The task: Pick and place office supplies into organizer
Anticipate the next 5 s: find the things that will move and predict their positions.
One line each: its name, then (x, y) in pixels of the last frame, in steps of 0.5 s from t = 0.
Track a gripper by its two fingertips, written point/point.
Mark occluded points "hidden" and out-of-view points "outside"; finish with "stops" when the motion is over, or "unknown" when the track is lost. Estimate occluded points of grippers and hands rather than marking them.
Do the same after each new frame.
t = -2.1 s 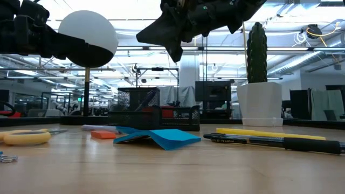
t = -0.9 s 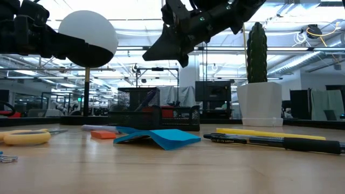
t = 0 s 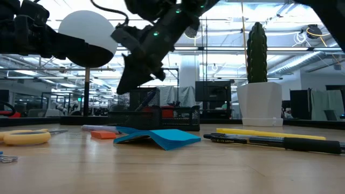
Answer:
lavender pen: (103, 129) (103, 129) (103, 129) (103, 129) (99, 129) (99, 124) (101, 119) (105, 103) (110, 88) (114, 73) (144, 44)
robot's right gripper: (118, 93)/(118, 93) (115, 103)/(115, 103) (108, 111)/(114, 112) (108, 132)/(119, 133) (113, 137)/(117, 137) (114, 134)/(116, 133) (114, 118)/(116, 118) (111, 102)/(112, 103) (112, 102)/(113, 102) (130, 77)/(132, 78) (153, 56)/(153, 57)

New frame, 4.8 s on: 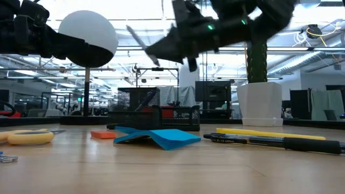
lavender pen: (143, 46) (146, 40) (143, 48) (142, 54) (140, 62) (138, 82) (137, 102) stops
robot's right gripper: (150, 55)/(151, 56) (148, 50)/(149, 51) (144, 59)/(145, 60) (141, 65)/(141, 66) (142, 68)/(143, 69) (140, 68)/(144, 72) (140, 68)/(145, 73) (140, 68)/(145, 73) (133, 70)/(138, 74) (162, 44)/(168, 47) (195, 51)/(200, 56)

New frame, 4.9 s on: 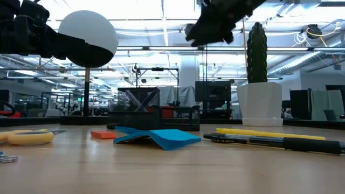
yellow pen: (270, 135) (270, 135) (270, 135) (270, 135) (270, 135) (270, 135) (270, 135) (270, 135) (266, 135) (250, 128) (219, 116)
robot's right gripper: (188, 43)/(193, 48) (210, 65)/(216, 70) (226, 79)/(232, 83) (228, 78)/(234, 81) (250, 106)/(255, 106) (254, 122)/(259, 120) (256, 140)/(261, 137) (252, 146)/(257, 143) (250, 145)/(250, 145) (244, 140)/(244, 140) (206, 116)/(207, 117)

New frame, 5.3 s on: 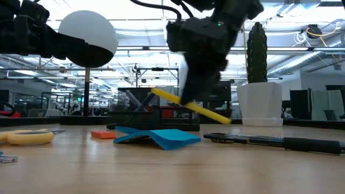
yellow pen: (190, 106) (147, 74) (131, 50) (153, 53) (153, 60) (153, 65) (153, 70) (154, 84) (154, 102) stops
robot's right gripper: (179, 105)/(180, 105) (141, 69)/(141, 70) (130, 49)/(131, 49) (154, 51)/(155, 52) (153, 57)/(153, 58) (153, 61)/(154, 62) (153, 61)/(155, 63) (153, 61)/(155, 63) (152, 64)/(154, 66) (149, 60)/(152, 63) (153, 69)/(156, 71)

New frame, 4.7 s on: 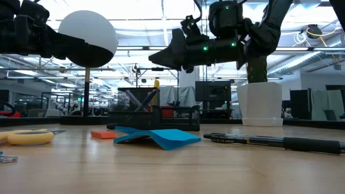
black gel pen: (278, 142) (278, 142) (278, 142) (278, 142) (278, 142) (278, 142) (278, 142) (278, 142) (279, 142) (279, 141) (270, 139)
robot's right gripper: (150, 61)/(153, 63) (159, 60)/(161, 62) (184, 56)/(186, 58) (210, 76)/(212, 79) (216, 70)/(220, 75) (246, 89)/(248, 91) (237, 119)/(240, 120) (227, 122)/(233, 123) (237, 141)/(241, 139) (249, 156)/(251, 153) (250, 156)/(250, 155)

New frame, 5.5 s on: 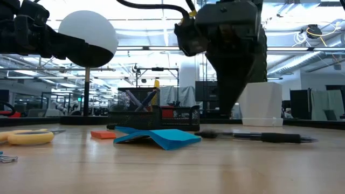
black gel pen: (257, 137) (257, 135) (258, 135) (262, 136) (264, 137) (263, 137) (262, 137) (229, 114) (176, 78) (152, 58) (152, 36)
robot's right gripper: (226, 115)/(226, 115) (238, 116)/(238, 116) (257, 133)/(258, 130) (268, 139)/(269, 137) (279, 148)/(280, 146) (294, 170)/(296, 167) (290, 165)/(290, 164) (235, 112)/(236, 113) (180, 85)/(181, 86) (152, 74)/(153, 75) (152, 48)/(152, 49)

